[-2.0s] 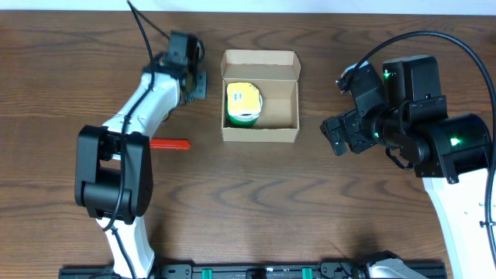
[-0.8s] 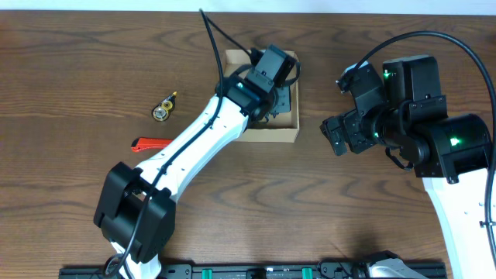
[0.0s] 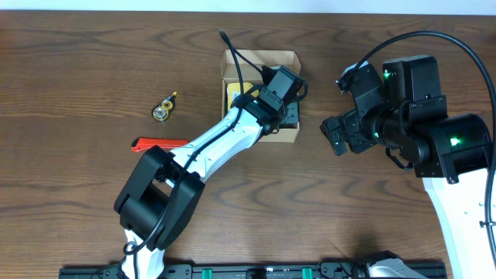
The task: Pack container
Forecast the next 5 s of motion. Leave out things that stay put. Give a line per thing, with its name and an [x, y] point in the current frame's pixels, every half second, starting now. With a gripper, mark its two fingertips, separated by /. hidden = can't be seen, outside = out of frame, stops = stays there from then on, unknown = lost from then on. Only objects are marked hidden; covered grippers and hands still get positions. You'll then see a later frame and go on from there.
yellow correction tape dispenser: [164, 108] [164, 108] [164, 108] [164, 108] [164, 108] [164, 108] [164, 108] [164, 108] [162, 108] [163, 103] [198, 99]
robot's left gripper: [284, 106]/[289, 106] [285, 105]/[296, 104] [281, 104]/[301, 103] [250, 73]/[273, 75] [140, 63]/[169, 66] [149, 92]/[173, 98] [149, 102]/[173, 111] [151, 104]/[175, 113] [157, 104]/[169, 109] [159, 104]/[169, 106] [184, 78]/[195, 79]

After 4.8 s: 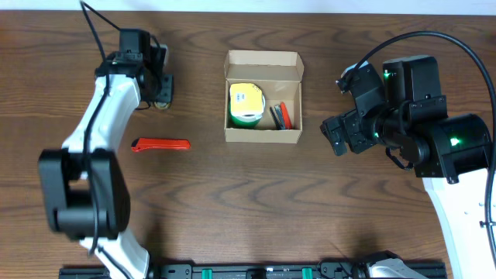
yellow correction tape dispenser: [164, 95] [250, 105] hidden hidden [267, 121] stops
robot's left gripper: [159, 87]/[170, 88] [248, 94]/[258, 97] [280, 105]/[290, 108] [275, 98]/[285, 101] [271, 96]/[289, 102] [246, 76]/[270, 82] [133, 121]/[157, 104] [140, 153]/[162, 124] [146, 158]/[165, 129] [147, 158]/[165, 129] [151, 153]/[160, 137]

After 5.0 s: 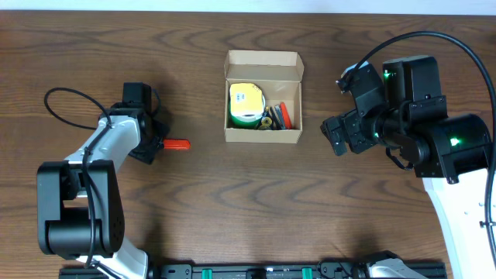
red utility knife: [160, 144] [160, 146] [171, 117] [206, 102] [254, 111] hidden hidden hidden hidden [257, 127] [257, 127]
robot's left gripper: [151, 153]/[160, 137] [154, 148]/[157, 142] [157, 124]/[161, 120] [225, 92]/[229, 97] [270, 109]/[271, 116] [267, 115]/[267, 121] [267, 108]/[267, 121] [266, 98]/[270, 125] [229, 67]/[229, 68] [193, 59]/[194, 59] [202, 56]/[202, 56]
robot's right gripper: [323, 127]/[364, 107] [323, 127]/[364, 107] [323, 127]/[364, 107] [323, 127]/[364, 107] [323, 127]/[364, 107] [323, 127]/[364, 107] [323, 127]/[364, 107] [323, 127]/[364, 107] [323, 127]/[364, 107] [318, 114]/[359, 93] [319, 71]/[319, 71]

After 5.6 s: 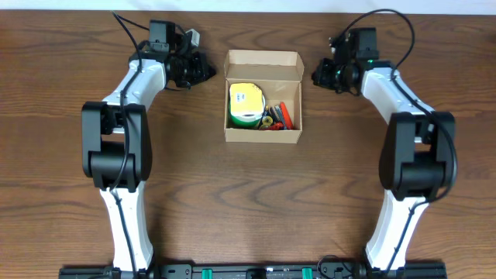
cardboard box with hinged lid: [263, 97] [263, 92] [263, 86] [263, 85] [262, 99] [262, 110] stops
robot's left gripper: [214, 72]/[215, 72] [224, 69]/[224, 68] [227, 59]/[227, 59] [225, 37]/[226, 37] [227, 54]/[227, 54] [213, 91]/[214, 91] [230, 111]/[231, 111] [230, 127]/[231, 127] [224, 113]/[225, 114] [202, 161]/[207, 165] [188, 155]/[219, 180]
robot's right gripper: [313, 75]/[313, 75] [294, 68]/[294, 68] [289, 56]/[289, 56] [298, 50]/[298, 50] [298, 43]/[298, 43] [292, 91]/[292, 91] [292, 109]/[292, 109] [289, 128]/[289, 128] [302, 113]/[302, 113] [315, 156]/[326, 152] [303, 160]/[339, 154]

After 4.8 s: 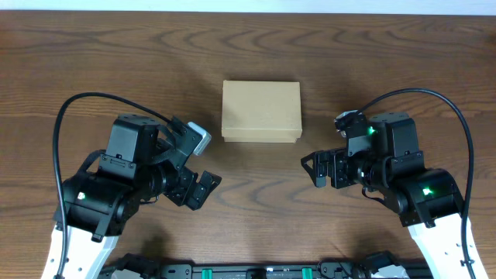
robot's left gripper: [188, 155]/[219, 180] [183, 155]/[215, 179] [104, 148]/[153, 154] [107, 168]/[148, 162] [110, 170]/[150, 165] stops
robot's right gripper: [303, 161]/[339, 153] [303, 160]/[339, 154] [303, 160]/[339, 154] [303, 160]/[339, 154] [303, 160]/[339, 154] [303, 160]/[339, 154] [303, 160]/[339, 154] [317, 172]/[356, 154] [313, 197]/[349, 178] [304, 205]/[337, 185] [302, 208]/[333, 190]

